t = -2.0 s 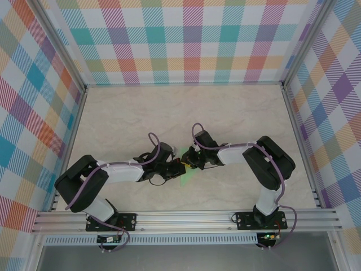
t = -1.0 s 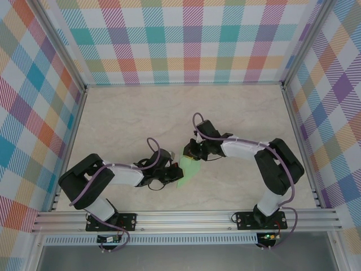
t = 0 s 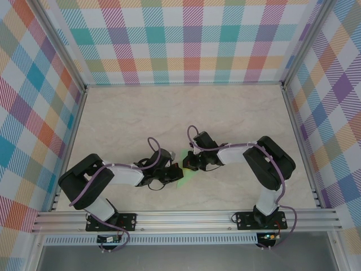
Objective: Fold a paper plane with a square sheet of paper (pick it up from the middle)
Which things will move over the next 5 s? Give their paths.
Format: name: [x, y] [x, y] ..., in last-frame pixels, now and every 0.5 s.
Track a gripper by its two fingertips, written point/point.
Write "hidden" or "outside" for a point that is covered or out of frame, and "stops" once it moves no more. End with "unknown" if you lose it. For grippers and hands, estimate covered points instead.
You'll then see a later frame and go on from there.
robot's left gripper: [183, 176]/[183, 176] [183, 176]/[183, 176] [182, 176]/[182, 176] [182, 176]/[182, 176] [182, 176]/[182, 176] [181, 176]/[181, 176] [186, 169]/[186, 169] [186, 171]/[186, 171] [186, 174]/[186, 174] [182, 180]/[182, 180] [179, 183]/[179, 183]
robot's right gripper: [183, 167]/[183, 167] [191, 158]/[191, 158] [197, 149]/[197, 149] [193, 144]/[194, 144] [186, 163]/[186, 163] stops

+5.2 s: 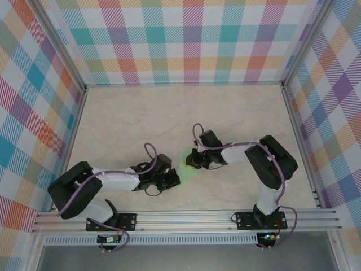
robot's left gripper: [179, 183]/[179, 183] [177, 188]/[177, 188] [173, 191]/[173, 191] [175, 179]/[175, 179] [176, 172]/[181, 171] stops
robot's right gripper: [186, 164]/[187, 164] [186, 164]/[187, 164] [186, 164]/[187, 164] [186, 164]/[187, 164] [186, 164]/[187, 164] [186, 160]/[189, 161] [196, 163]/[202, 166] [195, 167]/[200, 169] [191, 164]/[196, 167] [190, 164]/[196, 168] [188, 165]/[194, 169]

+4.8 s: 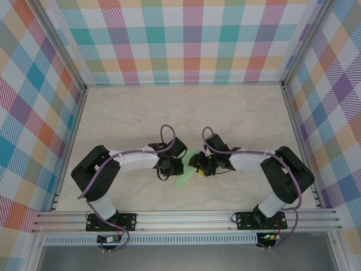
green folded paper: [187, 165] [186, 165] [186, 165] [185, 162] [188, 155] [205, 158] [208, 158] [201, 159] [192, 162] [189, 162] [189, 161]
robot's left gripper: [176, 173]/[180, 172] [176, 173]/[180, 172] [176, 173]/[180, 172] [172, 173]/[177, 172] [156, 169]/[163, 167] [149, 174]/[158, 171] [147, 172]/[156, 168] [144, 173]/[154, 167] [141, 175]/[151, 169] [142, 176]/[154, 170] [161, 167]/[171, 160]
robot's right gripper: [189, 166]/[196, 171] [186, 161]/[192, 166] [186, 162]/[190, 165] [184, 160]/[186, 161] [186, 153]/[186, 153] [206, 156]/[207, 156] [203, 151]/[203, 151] [198, 153]/[199, 153] [186, 160]/[191, 159] [172, 152]/[188, 151] [198, 162]/[199, 162]

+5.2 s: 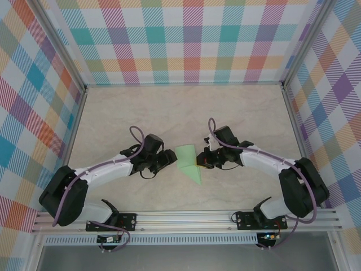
robot's left gripper: [165, 166]/[175, 160] [168, 165]/[177, 159] [170, 165]/[180, 158] [173, 165]/[183, 159] [178, 163]/[186, 157] [183, 161]/[188, 157] [184, 159]/[187, 156] [183, 156]/[183, 156] stops
robot's right gripper: [196, 164]/[196, 164] [193, 168]/[193, 168] [196, 166]/[196, 166] [197, 168]/[197, 168] [197, 168]/[197, 168] [197, 168]/[197, 168] [197, 168]/[197, 168] [197, 161]/[200, 163] [190, 173]/[197, 171] [185, 176]/[192, 171] [189, 174]/[193, 171]

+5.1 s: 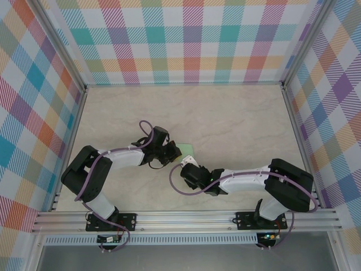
robot's left gripper: [180, 155]/[180, 155] [180, 156]/[180, 156] [170, 157]/[178, 150] [161, 160]/[170, 153] [161, 160]/[170, 153] [163, 161]/[171, 154] [166, 161]/[174, 155] [169, 162]/[175, 157] [172, 162]/[178, 157] [176, 165]/[182, 161] [187, 163]/[190, 161]

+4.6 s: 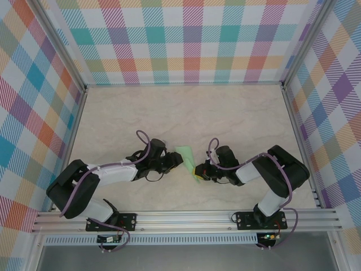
robot's left gripper: [177, 165]/[183, 161] [187, 163]/[190, 161] [190, 162]/[193, 160] stops
robot's right gripper: [193, 173]/[193, 173] [193, 173]/[193, 173] [193, 173]/[193, 173] [194, 173]/[195, 174] [196, 177]/[197, 177] [196, 177]/[199, 178] [197, 179]/[198, 179] [198, 180]/[199, 180] stops

